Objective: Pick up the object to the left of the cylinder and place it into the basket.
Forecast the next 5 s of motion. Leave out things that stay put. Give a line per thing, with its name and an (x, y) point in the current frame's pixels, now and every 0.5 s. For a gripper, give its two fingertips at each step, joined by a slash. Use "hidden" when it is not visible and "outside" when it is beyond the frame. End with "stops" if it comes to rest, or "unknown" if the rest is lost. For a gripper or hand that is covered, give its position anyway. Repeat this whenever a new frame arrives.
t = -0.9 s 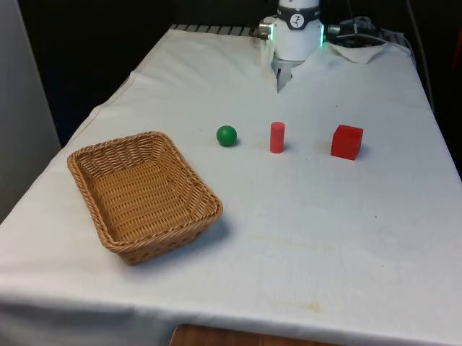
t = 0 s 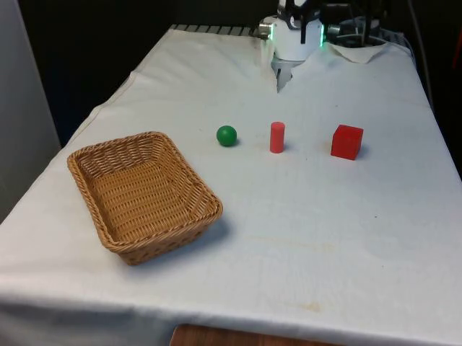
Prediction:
red cube: (347, 142) (347, 142) (347, 142) (347, 142) (347, 142) (347, 142) (347, 142) (347, 142) (340, 140) (340, 138) (337, 137)
black two-finger gripper: (302, 43)/(363, 46) (309, 60)/(369, 63) (310, 77)/(367, 80) (310, 90)/(364, 95) (312, 101)/(364, 107) (315, 112)/(363, 119) (317, 124)/(364, 133) (316, 132)/(362, 142) (323, 138)/(354, 145) stops

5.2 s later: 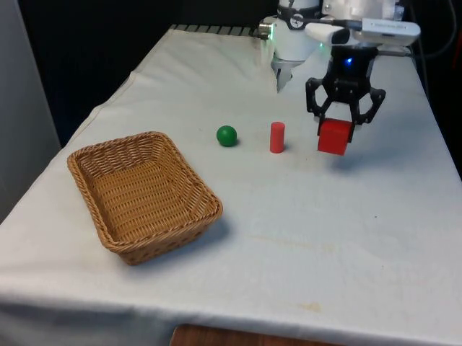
red cube: (335, 136) (322, 134) (301, 135) (276, 137) (252, 138) (225, 139) (202, 146) (180, 161) (152, 177) (142, 190) (138, 198)
black two-finger gripper: (319, 136)/(349, 142) (305, 133)/(337, 141) (285, 133)/(317, 141) (261, 133)/(292, 144) (238, 134)/(268, 146) (212, 134)/(242, 148) (190, 140)/(218, 155) (169, 154)/(196, 170) (143, 169)/(168, 187) (131, 177)/(158, 194) (122, 176)/(160, 194)

